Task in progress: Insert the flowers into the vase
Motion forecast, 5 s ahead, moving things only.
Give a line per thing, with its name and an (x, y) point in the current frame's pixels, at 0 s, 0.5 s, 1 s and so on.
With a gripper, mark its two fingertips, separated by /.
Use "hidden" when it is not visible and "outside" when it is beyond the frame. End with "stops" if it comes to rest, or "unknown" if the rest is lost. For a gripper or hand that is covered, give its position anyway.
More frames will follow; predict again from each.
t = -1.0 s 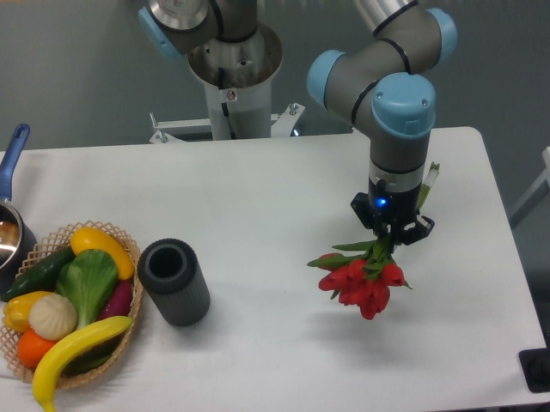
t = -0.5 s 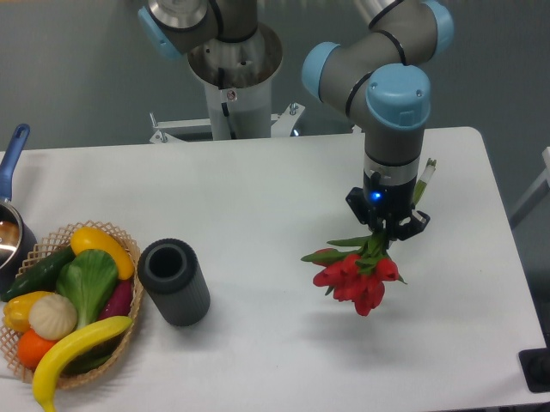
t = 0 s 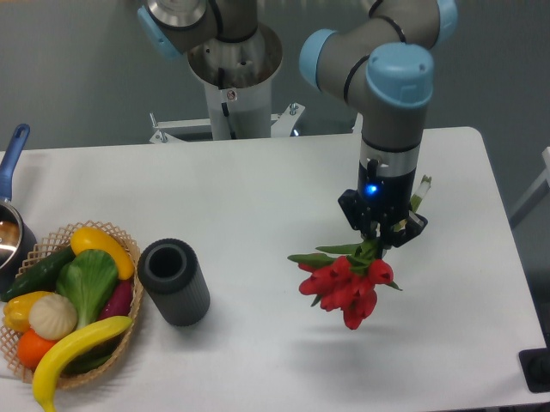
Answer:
red tulip bouquet: (356, 271) (331, 259) (296, 242) (238, 230) (162, 229) (107, 224) (95, 224) (104, 228) (125, 235) (161, 238) (174, 227)
gripper: (375, 254)/(374, 253) (355, 252)/(353, 252) (301, 251)/(299, 249) (243, 245)/(241, 244) (169, 252)/(166, 248) (124, 249)/(121, 245) (107, 247)/(105, 243) (115, 250)/(112, 245) (138, 258)/(134, 250) (178, 275)/(157, 240) (203, 266)/(172, 223)

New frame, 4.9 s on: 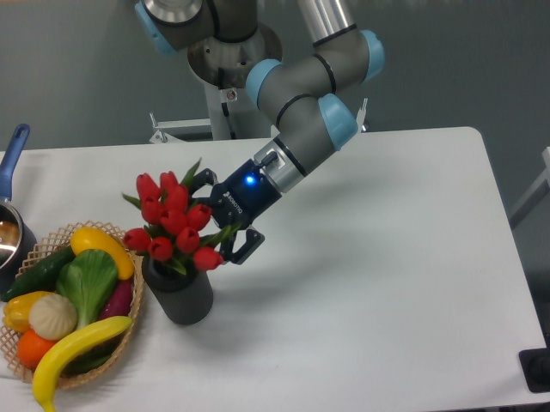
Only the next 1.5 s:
gripper: (201, 267)/(171, 224) (232, 264)/(198, 225) (276, 255)/(236, 221) (341, 239)/(298, 215)

